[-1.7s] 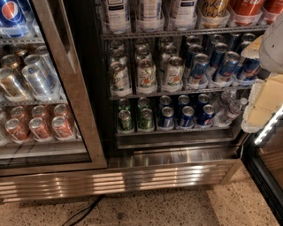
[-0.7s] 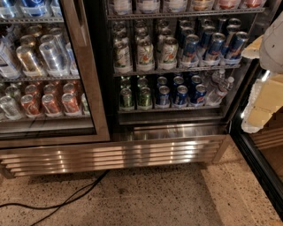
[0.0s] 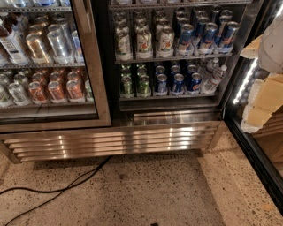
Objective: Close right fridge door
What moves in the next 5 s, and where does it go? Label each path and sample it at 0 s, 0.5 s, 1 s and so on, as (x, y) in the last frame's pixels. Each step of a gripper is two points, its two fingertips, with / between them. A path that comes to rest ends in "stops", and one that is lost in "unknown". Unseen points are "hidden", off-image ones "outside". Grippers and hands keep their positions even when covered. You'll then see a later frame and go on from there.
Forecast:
glass fridge door with steel frame: (260, 110) (258, 100) (256, 90) (254, 82) (228, 70) (182, 57) (190, 60) (122, 56) (102, 58) (104, 64) (103, 70)

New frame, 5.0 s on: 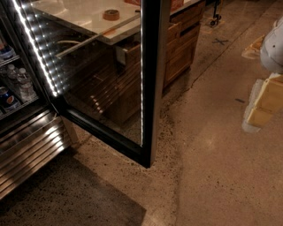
glass fridge door with steel frame: (103, 70) (101, 73) (101, 74) (101, 74) (101, 74) (101, 74) (101, 74) (105, 75) (119, 76) (133, 77) (139, 75)
robot gripper with yellow fingers: (242, 54)/(249, 130) (242, 54)/(249, 130) (235, 49)/(241, 123) (225, 43)/(229, 113) (214, 36)/(217, 103) (204, 38)/(207, 90) (191, 43)/(192, 84) (185, 45)/(184, 82) (185, 45)/(183, 77) (185, 45)/(182, 73) (184, 46)/(181, 72)

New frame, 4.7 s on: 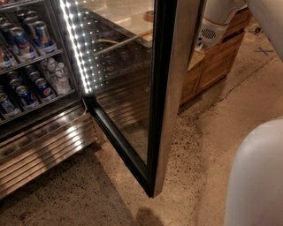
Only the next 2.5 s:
glass fridge door with steel frame: (137, 77) (140, 74) (142, 71) (151, 69) (171, 70) (192, 70)

